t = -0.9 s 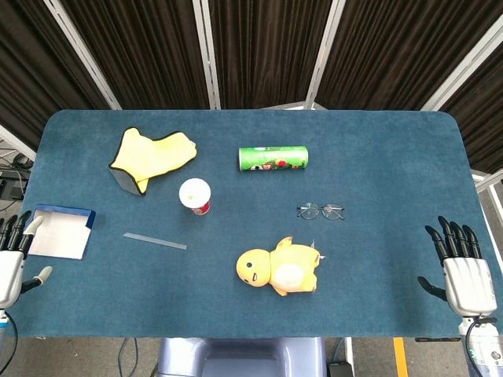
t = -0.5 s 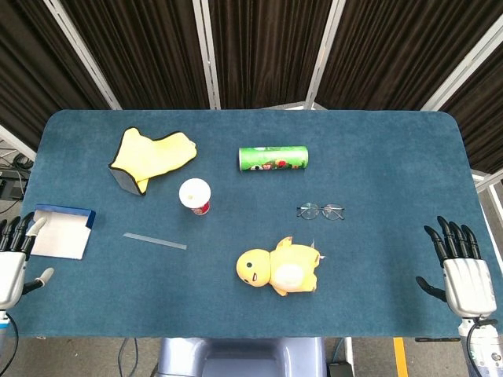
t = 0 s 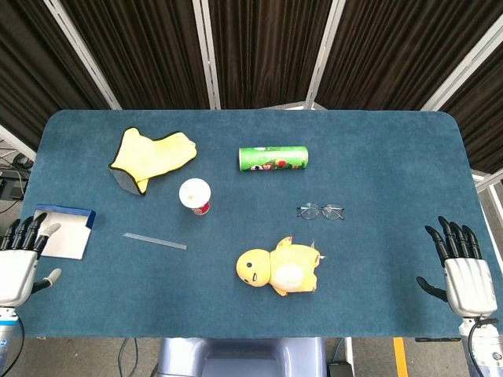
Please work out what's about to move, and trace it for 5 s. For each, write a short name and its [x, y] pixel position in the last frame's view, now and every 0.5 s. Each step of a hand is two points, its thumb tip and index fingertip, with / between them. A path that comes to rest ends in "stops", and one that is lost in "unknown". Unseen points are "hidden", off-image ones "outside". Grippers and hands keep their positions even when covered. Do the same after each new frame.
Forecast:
translucent plastic straw: [155, 241] [155, 241] [155, 241] [155, 241] [154, 243] [155, 240] [161, 219] [186, 194] [191, 185] stops
left robot hand: [60, 270]/[59, 225] [94, 254]/[96, 246] [135, 243]/[139, 231] [156, 247]/[160, 236] [157, 248]/[161, 238] [159, 245]/[162, 236] [169, 223]/[170, 215] [189, 198]/[190, 188] [193, 189]/[193, 178] [191, 190]/[191, 180] [192, 192]/[191, 183]
right robot hand: [417, 278]/[427, 227] [414, 279]/[423, 229] [415, 279]/[426, 227] [414, 279]/[426, 227] [413, 279]/[425, 227] [411, 280]/[424, 228] [407, 285]/[417, 232] [404, 288]/[412, 236] [403, 289]/[410, 237] stops

